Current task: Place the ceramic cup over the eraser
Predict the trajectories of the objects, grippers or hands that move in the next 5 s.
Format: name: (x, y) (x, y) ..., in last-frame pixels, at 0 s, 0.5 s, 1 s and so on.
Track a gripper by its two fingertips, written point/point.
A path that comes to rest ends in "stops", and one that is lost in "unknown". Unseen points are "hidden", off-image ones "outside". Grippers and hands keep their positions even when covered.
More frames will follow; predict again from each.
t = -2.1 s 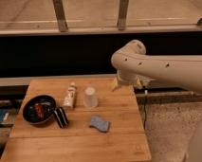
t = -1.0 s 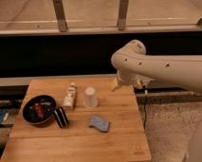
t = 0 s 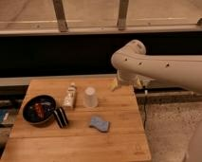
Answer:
robot's right gripper: (114, 90)/(137, 87) (107, 88)/(130, 82) (92, 85)/(112, 77) (86, 85)/(106, 77) (84, 86)/(104, 78) (76, 93)/(95, 85) (76, 96)/(94, 88) (77, 97)/(95, 89) (81, 97)/(98, 89) (82, 98)/(98, 91) (85, 98)/(94, 94)

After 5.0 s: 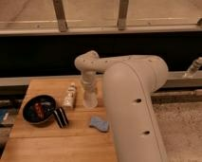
translucent white cup: (90, 98) (89, 97) (89, 86) (85, 86) (82, 85) (78, 87) (73, 93) (69, 95) (68, 95) (66, 98) (63, 102)
robot's right gripper: (85, 98)/(94, 94) (88, 95)/(89, 94) (89, 85)/(90, 84) (90, 76)/(91, 75) (85, 78)/(86, 77) (80, 84)/(82, 83) (75, 89)/(76, 88) (69, 91)/(70, 90) (69, 92)/(70, 91) (68, 93)/(69, 92) (64, 98)/(64, 97)

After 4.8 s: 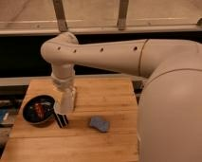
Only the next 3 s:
translucent white cup: (64, 101) (61, 103) (60, 104) (59, 105) (57, 108) stops
robot's right gripper: (65, 97)/(66, 96) (62, 99)/(63, 97) (59, 99)/(60, 98) (59, 100)/(60, 99) (58, 104)/(59, 102) (55, 108)/(61, 99) (52, 113)/(64, 94)

